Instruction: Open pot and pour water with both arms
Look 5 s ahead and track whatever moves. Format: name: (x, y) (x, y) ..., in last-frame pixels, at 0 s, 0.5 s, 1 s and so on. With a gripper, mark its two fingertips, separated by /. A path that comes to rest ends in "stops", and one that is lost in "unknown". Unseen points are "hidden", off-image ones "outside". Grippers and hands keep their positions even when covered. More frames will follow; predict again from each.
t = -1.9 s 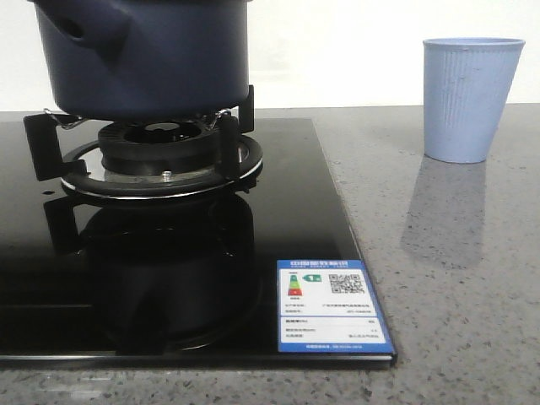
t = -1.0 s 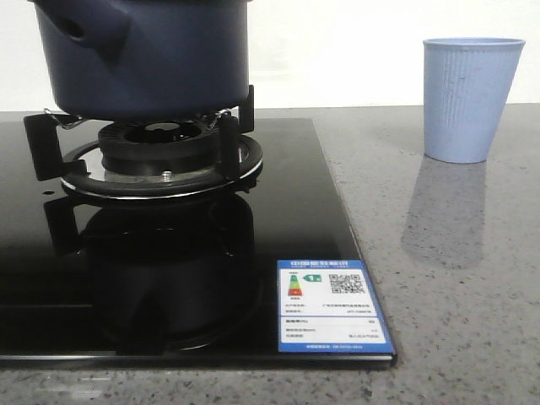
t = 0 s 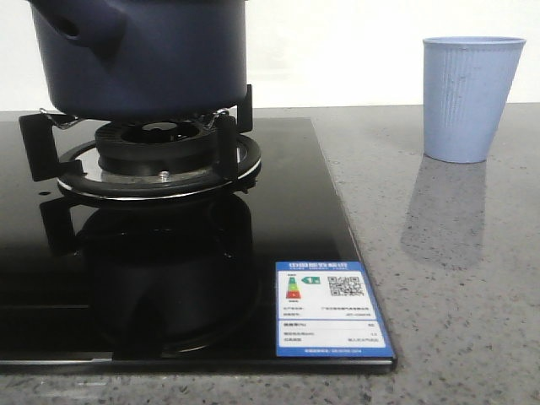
right gripper: outside outside outside outside outside outside outside outside outside (435, 95)/(501, 98) (426, 99)/(484, 99)

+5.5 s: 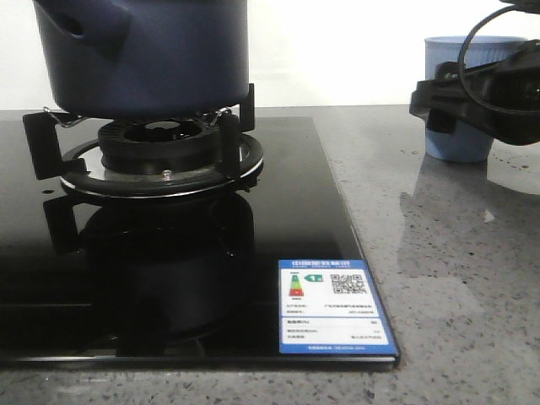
light blue ribbed cup: (468, 97) (455, 77) (404, 18) (338, 1) (310, 0) hidden hidden hidden hidden hidden (509, 7)
right gripper: (412, 104)/(460, 101) (403, 88)/(449, 87) outside outside outside outside outside outside outside outside outside

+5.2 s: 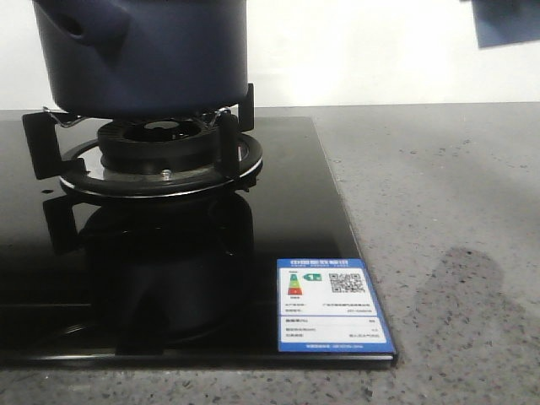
light blue ribbed cup: (509, 7) (457, 48) (437, 87) (438, 90) stops
right gripper: outside (413, 57)/(449, 62) (397, 97)/(434, 96) (409, 89)/(457, 95) (422, 81)/(481, 94) (469, 35)/(513, 69) (471, 1)/(502, 43) (471, 0)/(500, 39) (470, 0)/(499, 34) (469, 0)/(498, 29) (469, 0)/(498, 26)

